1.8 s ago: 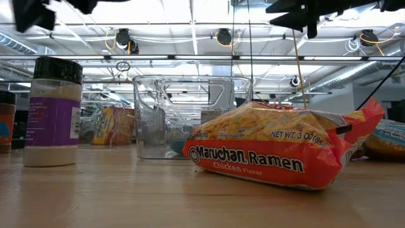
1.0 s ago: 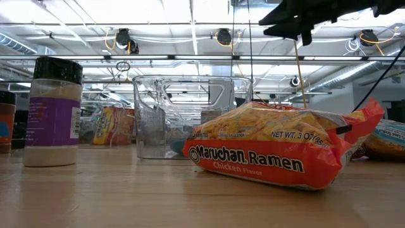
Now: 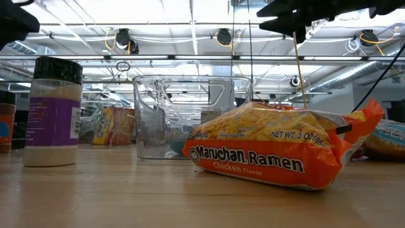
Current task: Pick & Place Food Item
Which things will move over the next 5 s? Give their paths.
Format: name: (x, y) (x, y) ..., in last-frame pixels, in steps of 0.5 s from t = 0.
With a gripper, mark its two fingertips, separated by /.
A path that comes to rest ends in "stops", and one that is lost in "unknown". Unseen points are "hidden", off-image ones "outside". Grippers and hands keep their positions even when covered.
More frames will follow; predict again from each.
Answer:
green spice jar: hidden hidden hidden hidden hidden (19, 80) (74, 57) (114, 57) (155, 58) (167, 77) (166, 91)
robot's left gripper: outside outside outside outside outside (0, 68)/(23, 61) (76, 52)/(91, 41) (135, 29)/(145, 17) (152, 49)/(160, 44) (158, 76)/(170, 73) (160, 82)/(173, 80)
robot's right gripper: (256, 16)/(259, 27) (256, 16)/(259, 27) (256, 16)/(259, 27) (256, 17)/(259, 27) (256, 17)/(259, 28) (256, 17)/(259, 27) (256, 12)/(259, 23) (256, 12)/(258, 23) (255, 14)/(258, 25) (255, 24)/(257, 34) (258, 39)/(260, 48)

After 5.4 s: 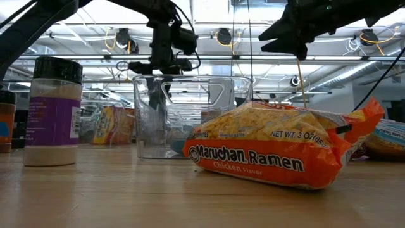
green spice jar: (159, 101) (157, 111) (156, 116) (155, 121) (155, 124) stops
robot's left gripper: (149, 94)/(162, 94) (147, 104)/(161, 104) (149, 112)/(163, 113) (149, 113)/(165, 113) (149, 113)/(165, 113) (145, 111)/(162, 111) (146, 95)/(163, 93) (153, 40)/(165, 28) outside outside outside

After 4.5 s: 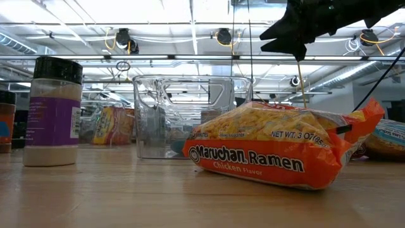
robot's right gripper: (259, 39)/(260, 49) (259, 39)/(260, 49) (259, 39)/(260, 49) (259, 39)/(260, 49) (259, 39)/(260, 49) (259, 39)/(260, 49) (257, 32)/(259, 45) outside outside (267, 61)/(263, 65) (272, 110)/(271, 112)

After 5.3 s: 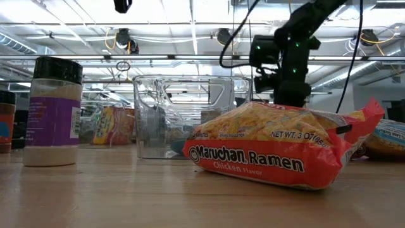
metal spoon: hidden hidden hidden hidden (270, 104) (259, 20) hidden hidden hidden hidden hidden
robot's right gripper: (282, 131)/(281, 131) (278, 147)/(278, 146) (281, 152)/(281, 152) (277, 149)/(277, 149) (269, 102)/(270, 102) (246, 9)/(246, 9) outside outside outside outside outside

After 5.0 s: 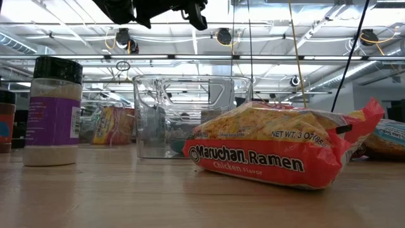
metal spoon: hidden hidden (200, 21) (189, 50) (189, 66) (198, 79) (199, 103) (197, 117) (196, 132) (193, 141) (192, 147)
robot's left gripper: outside outside (201, 22)/(202, 18) (184, 55)/(186, 52) (192, 63)/(195, 61) (201, 79)/(205, 77) (198, 113)/(202, 112) (196, 129)/(200, 128) (194, 136)/(198, 135) (191, 143)/(196, 143) (190, 144)/(198, 142)
robot's right gripper: outside outside outside outside/(267, 0) (279, 17)/(283, 22) (288, 19)/(290, 26) (291, 15)/(292, 23) (292, 19)/(293, 26) (293, 24)/(294, 31) (294, 27)/(294, 33) (294, 30)/(295, 35)

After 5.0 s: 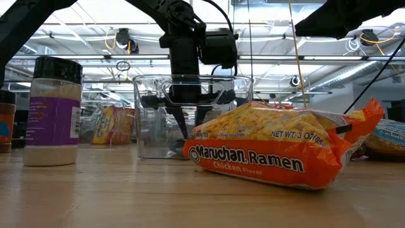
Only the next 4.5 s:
robot's left gripper: (190, 144)/(198, 142) (198, 112)/(205, 109) (240, 41)/(245, 35) outside outside outside outside outside outside outside
robot's right gripper: (294, 30)/(295, 35) (294, 30)/(295, 35) (294, 26)/(294, 31) outside/(289, 1) (298, 65)/(306, 67) (338, 107)/(351, 105) (352, 127)/(370, 127) (354, 145)/(373, 146) (353, 150)/(361, 151) (298, 129)/(298, 129)

